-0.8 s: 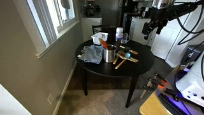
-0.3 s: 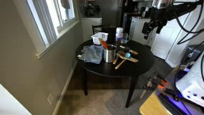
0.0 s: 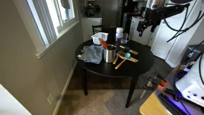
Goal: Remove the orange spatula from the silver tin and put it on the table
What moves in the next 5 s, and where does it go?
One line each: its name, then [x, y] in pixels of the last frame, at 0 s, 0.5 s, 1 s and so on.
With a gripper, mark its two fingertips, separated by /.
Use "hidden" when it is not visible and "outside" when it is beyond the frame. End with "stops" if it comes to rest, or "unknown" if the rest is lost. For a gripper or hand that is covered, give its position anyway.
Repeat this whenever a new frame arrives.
gripper: [152, 32]/[141, 36] [137, 35]/[127, 36] [126, 38]/[116, 39] [122, 41]/[113, 41] [122, 41]/[113, 41] [120, 43]/[111, 42] [114, 45]/[107, 43] [109, 43]/[102, 41] [109, 42]/[103, 39] [108, 43]/[103, 40] [108, 44]/[103, 41]

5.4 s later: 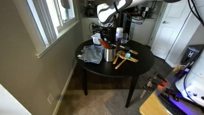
orange spatula: [108, 50] [108, 50] [108, 50] [109, 49] [110, 44] [112, 33] [116, 32] [121, 34] [127, 39] [130, 44] [128, 49]
gripper: [109, 45]/[104, 43] [110, 45]/[105, 43] [108, 45]/[106, 44] [108, 45]/[107, 44] [109, 38]/[109, 38] [111, 26]/[110, 26] [114, 22]/[113, 22] [120, 30]/[119, 30] [127, 36]/[127, 35] [129, 37]/[129, 37] [125, 39]/[125, 39]

